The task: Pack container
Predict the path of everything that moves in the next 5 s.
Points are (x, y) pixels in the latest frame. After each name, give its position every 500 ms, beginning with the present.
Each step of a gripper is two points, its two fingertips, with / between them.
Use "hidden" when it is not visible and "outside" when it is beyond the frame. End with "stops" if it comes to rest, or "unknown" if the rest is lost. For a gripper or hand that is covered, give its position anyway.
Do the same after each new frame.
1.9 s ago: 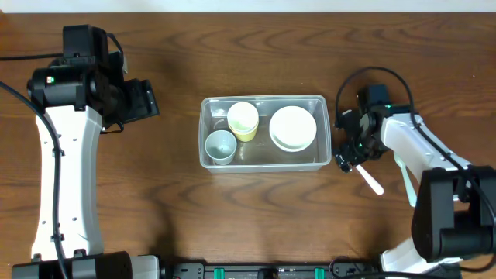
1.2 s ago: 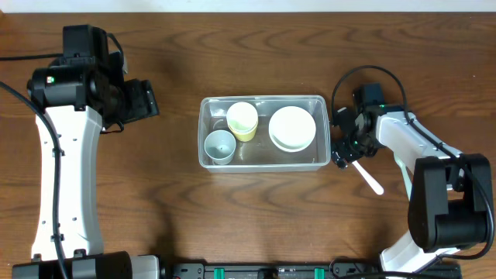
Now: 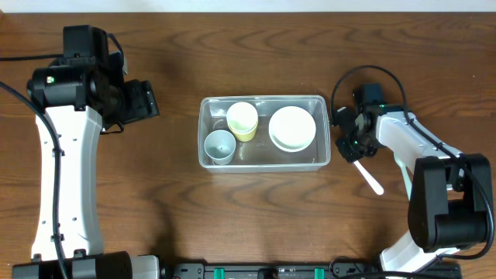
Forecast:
white plastic fork: (361, 170) (362, 171) (362, 165) (345, 116) (290, 143) (280, 154) stops
robot's right gripper: (344, 155)/(353, 150) (346, 154)/(351, 151) (347, 145)/(353, 142) (317, 93)/(323, 87) (260, 139)/(263, 132) (258, 153)/(266, 133) (341, 89)/(382, 70) (400, 130)/(440, 133) (384, 153)/(419, 155) (381, 161)/(414, 163) (388, 161)/(407, 162)

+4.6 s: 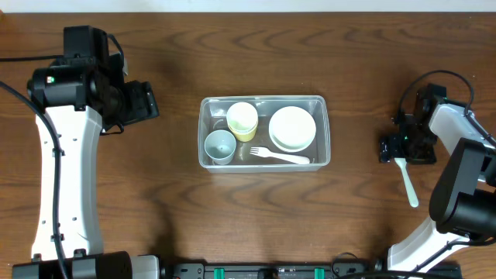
mint green plastic spoon: (406, 177) (405, 176) (403, 176) (404, 170) (366, 136) (304, 126) (277, 149) (264, 160) stops
robot's left gripper: (119, 119)/(154, 108) (119, 119)/(154, 108) (119, 119)/(154, 108) (119, 119)/(154, 108) (119, 119)/(154, 108) (119, 119)/(154, 108) (119, 119)/(154, 108) (119, 119)/(154, 108) (128, 96)/(165, 90) (136, 92)/(179, 90) (116, 114)/(166, 112)
robot's right gripper: (382, 161)/(412, 163) (389, 161)/(406, 162) (392, 161)/(403, 161) (393, 158)/(404, 159) (370, 86)/(383, 81) (264, 126)/(270, 116) (265, 149)/(270, 138) (264, 139)/(273, 124) (348, 64)/(393, 57) (372, 70)/(417, 71) (382, 99)/(430, 104)

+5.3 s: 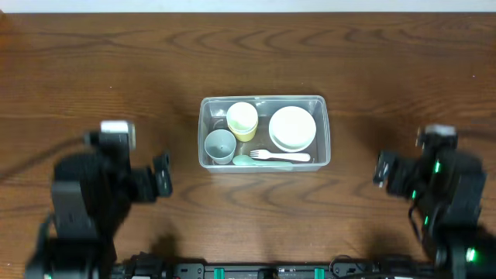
robot's left gripper: (118, 155)/(166, 154) (123, 190)/(169, 188) (123, 190)/(169, 188) (123, 190)/(169, 189) (123, 190)/(169, 189) (123, 190)/(169, 189) (123, 190)/(169, 189) (119, 203)/(164, 198) (123, 163)/(165, 159) (127, 159)/(168, 156) (127, 159)/(169, 156)
robot's right gripper: (380, 152)/(426, 161) (383, 171)/(428, 183) (381, 184)/(425, 197) (364, 162)/(407, 162) (352, 157)/(396, 151) stops

